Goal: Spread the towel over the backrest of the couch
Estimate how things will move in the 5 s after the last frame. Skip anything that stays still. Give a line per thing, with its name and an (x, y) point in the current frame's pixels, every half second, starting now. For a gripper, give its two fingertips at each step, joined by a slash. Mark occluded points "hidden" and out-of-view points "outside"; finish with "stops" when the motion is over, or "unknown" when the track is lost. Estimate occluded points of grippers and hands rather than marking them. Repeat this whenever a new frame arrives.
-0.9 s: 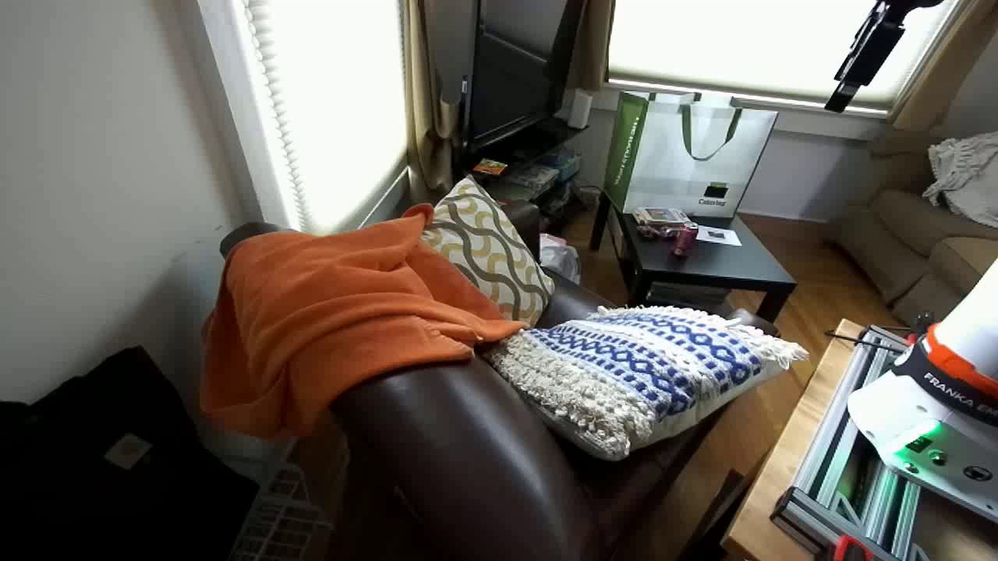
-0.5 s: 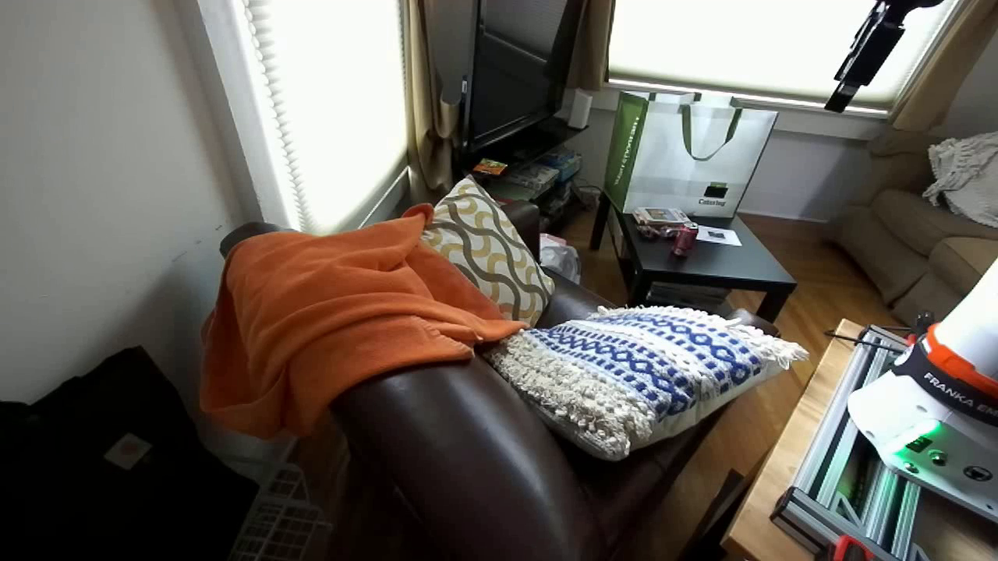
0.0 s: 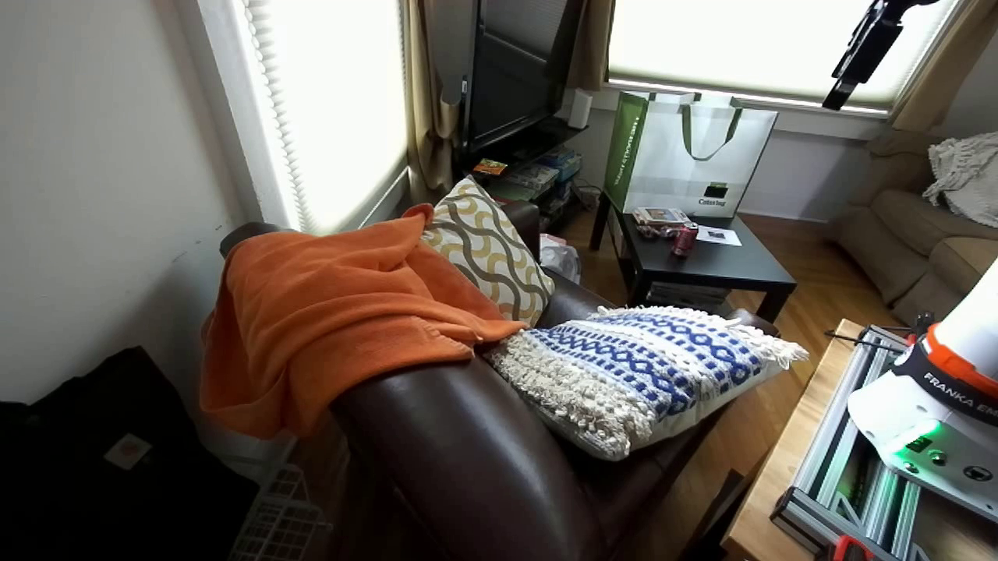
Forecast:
gripper: (837, 79)/(829, 108) (786, 47)/(781, 81) (692, 72)/(679, 97) (552, 119)/(516, 131) (508, 160)/(472, 172) (505, 158)/(469, 170) (452, 223)/(416, 245) (445, 281)/(409, 305) (438, 309)/(401, 331) (435, 321)/(397, 340) (420, 329)/(397, 339)

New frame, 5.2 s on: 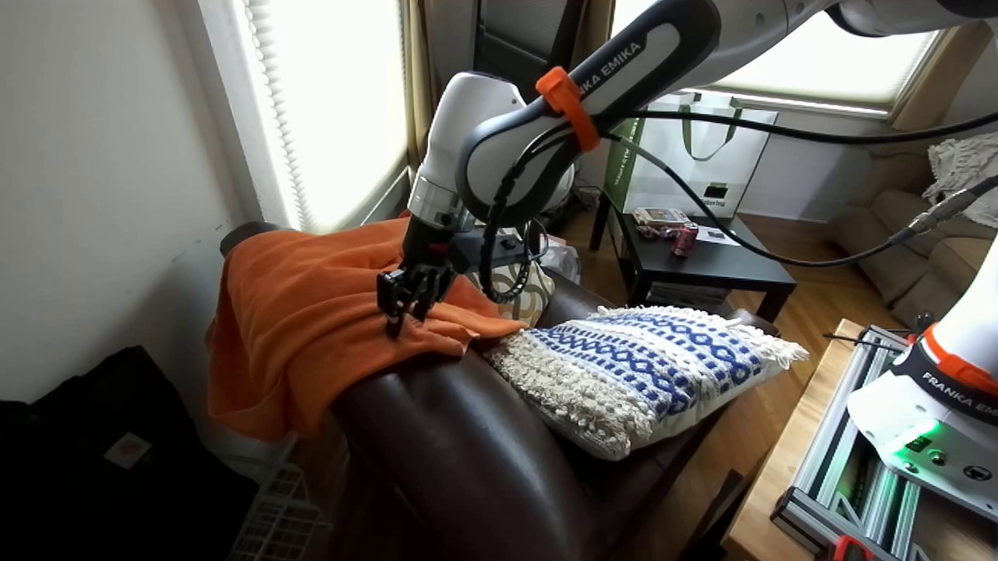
orange towel: (346, 315) (346, 315) (348, 318) (347, 333) (359, 321) (381, 283) (429, 307) (429, 355) (407, 379) (409, 381) (416, 384)
gripper: (415, 325)/(393, 333) (405, 316)/(392, 319) (400, 315)/(399, 315) (418, 254)/(417, 253) (438, 161)/(437, 160) (472, 42)/(471, 41) (592, 72)/(591, 72) (586, 187)/(585, 187) (562, 287)/(562, 288) (547, 279)/(533, 288) (558, 216)/(519, 225)

